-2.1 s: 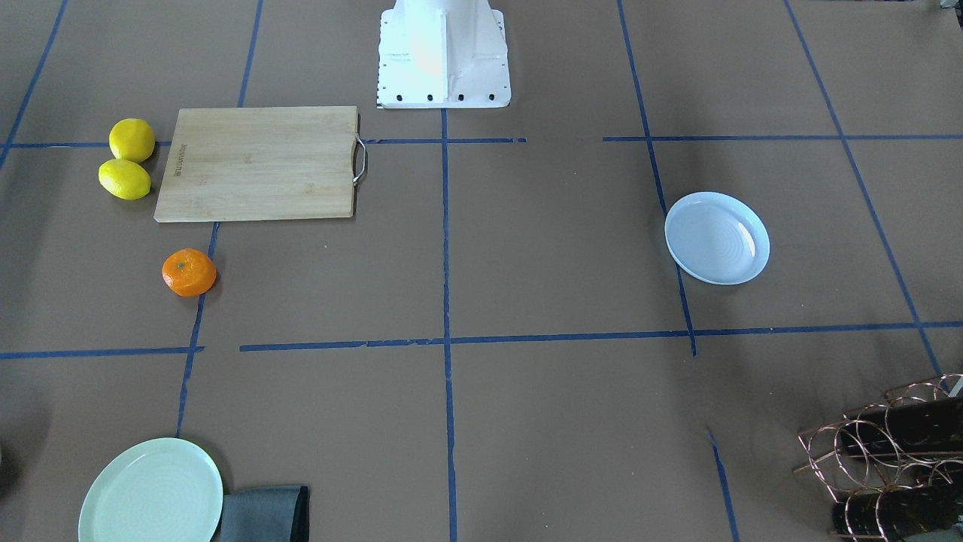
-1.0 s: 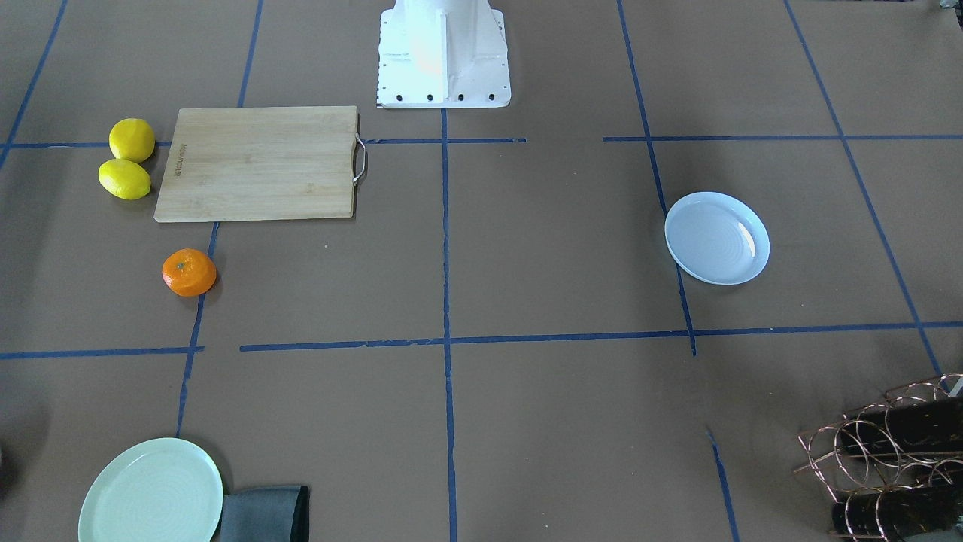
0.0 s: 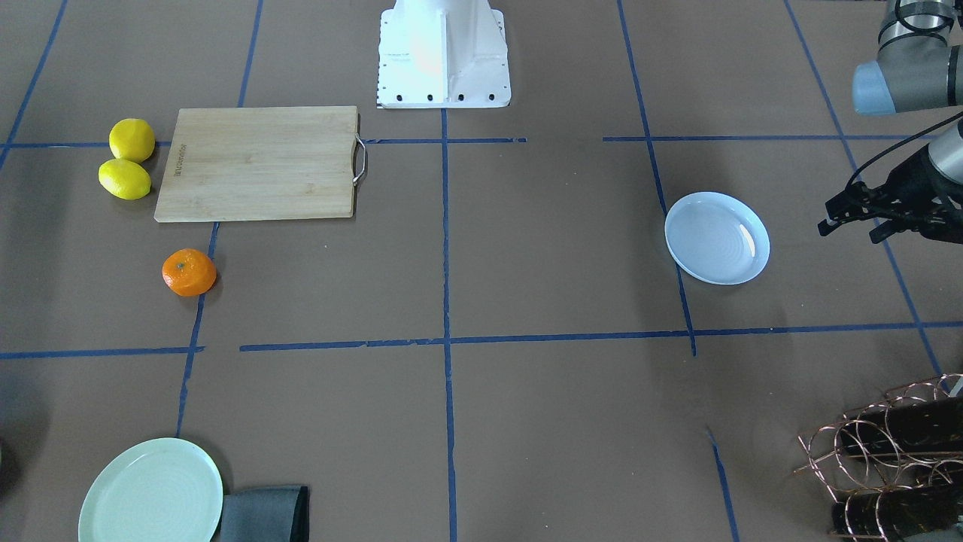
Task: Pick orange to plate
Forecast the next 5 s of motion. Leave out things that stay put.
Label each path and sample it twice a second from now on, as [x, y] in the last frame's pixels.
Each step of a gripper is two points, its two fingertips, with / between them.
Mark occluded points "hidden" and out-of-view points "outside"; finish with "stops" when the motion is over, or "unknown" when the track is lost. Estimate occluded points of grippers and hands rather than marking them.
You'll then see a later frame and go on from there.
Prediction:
pale blue plate: [718, 238] [718, 238] [718, 238] [717, 238] [717, 239] [716, 239] [717, 241] [702, 239] [671, 263] [621, 277] [539, 273]
robot's left gripper: [875, 240]/[826, 231] [823, 239]/[779, 238] [778, 239]/[740, 242] [773, 240]/[742, 244] [771, 241]/[743, 244] [765, 242]/[748, 245] [759, 237]/[757, 237] [775, 219]/[774, 219] [757, 248]/[756, 248] [639, 268]/[638, 268] [557, 254]/[556, 255]
robot's right gripper: outside outside outside outside outside outside outside outside outside outside [47, 235]/outside

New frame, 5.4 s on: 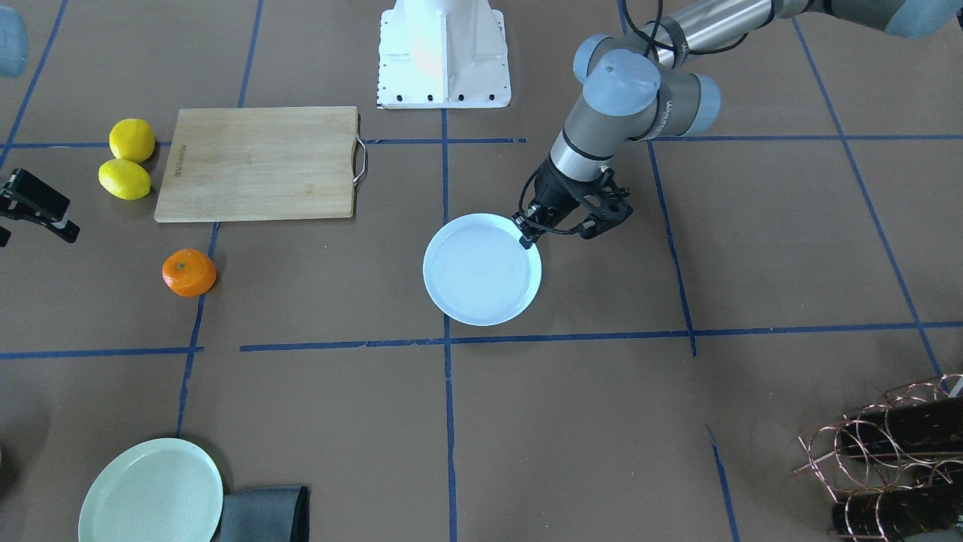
pale blue plate: [481, 269] [456, 263] [449, 262] stops
orange: [190, 273] [190, 273] [190, 273] [190, 273] [190, 273] [190, 273] [193, 272] [203, 269] [213, 267] [251, 263] [336, 258]
robot's left gripper: [511, 245]/[510, 245] [491, 239]/[490, 239] [505, 233]/[484, 240] [551, 236]/[509, 248] [583, 241]/[540, 252] [597, 247]/[555, 259] [604, 249]/[562, 262] [613, 248]/[572, 262] [630, 252]/[590, 267] [692, 262]/[646, 273] [785, 262]/[729, 262]
robot's right gripper: [98, 242]/[36, 245] [143, 244]/[82, 247] [172, 249]/[111, 252] [197, 269]/[137, 272] [207, 276]/[148, 278] [211, 276]/[153, 278] [219, 272]/[162, 275] [218, 274]/[167, 276] [226, 274]/[181, 277] [274, 260]/[228, 267] [365, 254]/[319, 263]

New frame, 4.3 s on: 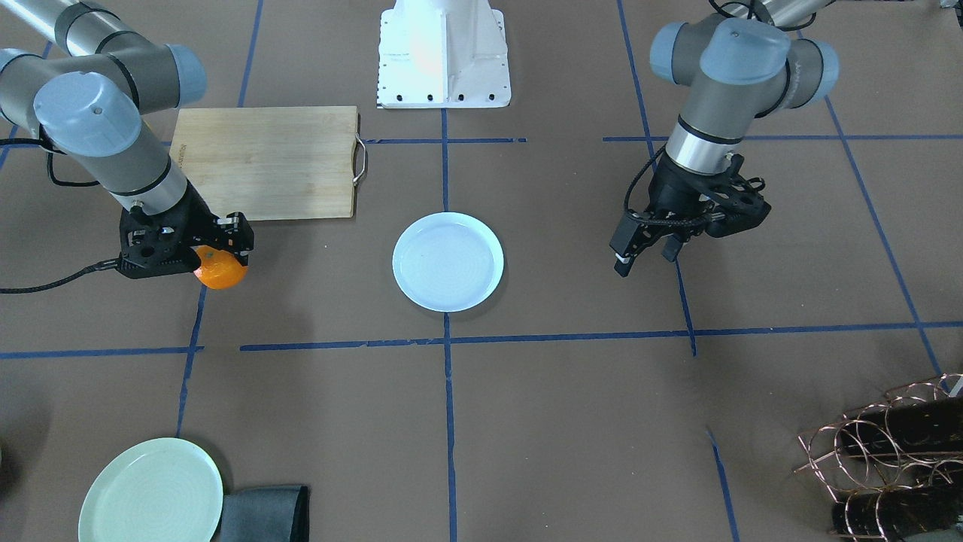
orange: [220, 265] [305, 260] [363, 259] [397, 263] [430, 266] [445, 268] stops
robot's left gripper: [663, 261]/[620, 274] [753, 262]/[701, 266] [836, 257]/[776, 251] [911, 253]/[845, 244] [944, 247]/[877, 241] outside/[912, 231] outside/[949, 203] outside outside outside outside
robot's right gripper: [248, 264]/[201, 270] [331, 251]/[285, 260] [416, 261]/[370, 269] [458, 263]/[416, 270] [469, 262]/[423, 270] [484, 253]/[430, 262] [431, 242]/[371, 253] [288, 247]/[222, 265] [100, 268]/[27, 291] outside outside

